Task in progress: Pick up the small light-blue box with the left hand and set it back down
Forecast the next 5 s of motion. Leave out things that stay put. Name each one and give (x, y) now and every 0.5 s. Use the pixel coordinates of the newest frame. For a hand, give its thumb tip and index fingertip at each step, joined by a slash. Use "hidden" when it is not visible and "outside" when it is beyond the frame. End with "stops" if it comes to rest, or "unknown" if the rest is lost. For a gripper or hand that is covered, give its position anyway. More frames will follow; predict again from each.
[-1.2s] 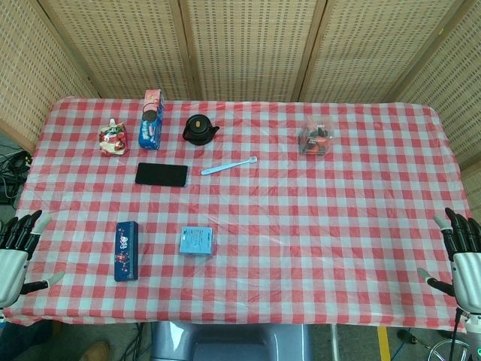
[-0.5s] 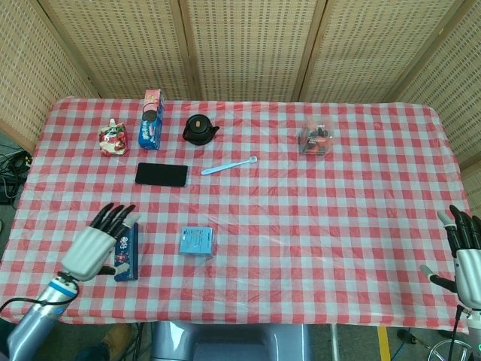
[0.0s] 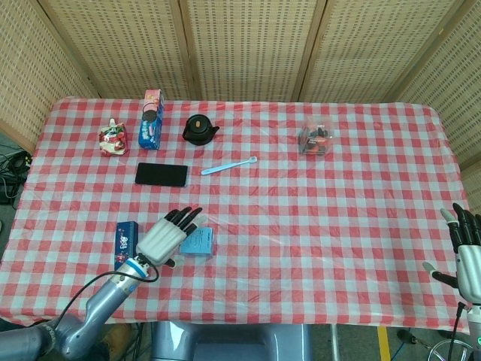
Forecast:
small light-blue box: (196, 242) (196, 242) (204, 235) (214, 225) (217, 230) (209, 238) (201, 244) (200, 247) (200, 247) (201, 244) (203, 239)
left robot hand: (184, 258)/(206, 217) (198, 255)/(216, 223) (207, 248)/(219, 223) (217, 238)/(223, 210) (219, 239)/(223, 211) (210, 252)/(218, 212) (190, 260)/(202, 209) (183, 265)/(208, 221) (197, 265)/(229, 232) (204, 260)/(231, 234) (204, 253)/(220, 236)
right robot hand: (423, 262)/(441, 209) (423, 261)/(440, 208) (422, 261)/(438, 208) (418, 262)/(433, 208) (417, 261)/(430, 208) stops

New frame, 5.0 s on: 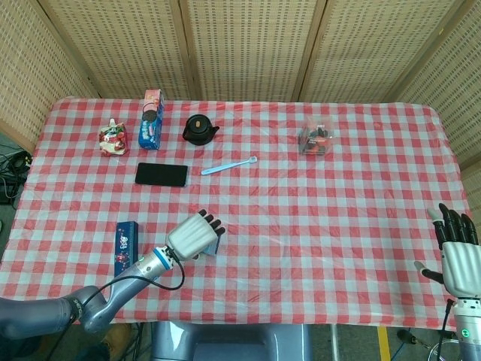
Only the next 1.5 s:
small light-blue box: (203, 239) (209, 228) (212, 234) (204, 232)
left robot hand: (204, 253)/(220, 236) (211, 239)/(213, 211) (211, 244)/(215, 217) (194, 243)/(198, 189)

